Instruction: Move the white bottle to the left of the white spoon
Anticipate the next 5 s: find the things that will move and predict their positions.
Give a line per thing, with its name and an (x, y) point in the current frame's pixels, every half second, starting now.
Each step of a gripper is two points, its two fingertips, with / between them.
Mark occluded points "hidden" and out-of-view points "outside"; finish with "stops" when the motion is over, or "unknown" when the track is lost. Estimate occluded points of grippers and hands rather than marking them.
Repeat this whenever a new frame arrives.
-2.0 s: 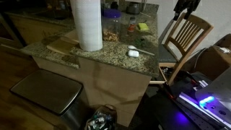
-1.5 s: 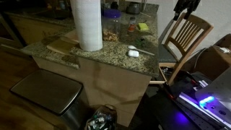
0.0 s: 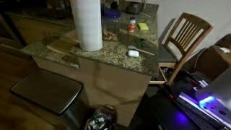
gripper: outside (169, 1)/outside (162, 5)/(151, 2) (147, 11)/(136, 8) (145, 16)/(134, 15) (142, 15)/(132, 14) (142, 17)/(132, 16) (142, 16)/(132, 15) (142, 17)/(131, 15) (140, 12)/(130, 10) (141, 10)/(130, 8)

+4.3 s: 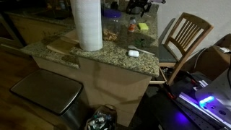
white bottle with orange label: (132, 25) (132, 25) (132, 25) (132, 25) (132, 25) (133, 25) (135, 21) (141, 14) (150, 15) (160, 17) (160, 19)
gripper: (141, 16)/(130, 14) (140, 7)/(130, 4) (141, 11)/(130, 9) (141, 20)/(130, 18) (140, 21)/(129, 20) (137, 22)/(130, 21) (137, 22)/(131, 21) (148, 4)/(142, 2) (160, 5)/(155, 2) (163, 14)/(160, 12) (160, 15)/(159, 12)

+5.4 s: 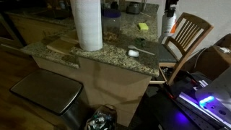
white bottle with orange label: (169, 23) (167, 33) (163, 36) (156, 40) (156, 41) (158, 42) (158, 42) (158, 42) (155, 41) (159, 41) (164, 41)
gripper: (167, 19)/(170, 18) (166, 26)/(168, 28) (162, 31)/(164, 33) (154, 34)/(156, 36) (155, 35)/(156, 37) (157, 36)/(158, 38) (157, 36)/(158, 38) (157, 36)/(158, 38) (154, 34)/(155, 37) (157, 37)/(160, 39) (172, 39)/(179, 40)

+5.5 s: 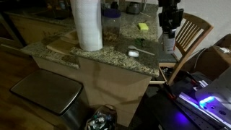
white bottle with orange label: (169, 42) (166, 42) (153, 48) (144, 52) (144, 52) (144, 54) (146, 54) (147, 55) (151, 56) stops
gripper: (165, 36)/(171, 38) (163, 35)/(168, 37) (151, 42)/(154, 45) (142, 46)/(144, 50) (143, 45)/(144, 50) (144, 47)/(144, 52) (147, 48)/(144, 52) (148, 49)/(144, 53) (154, 49)/(147, 54) (156, 48)/(146, 56) (152, 48)/(141, 54)

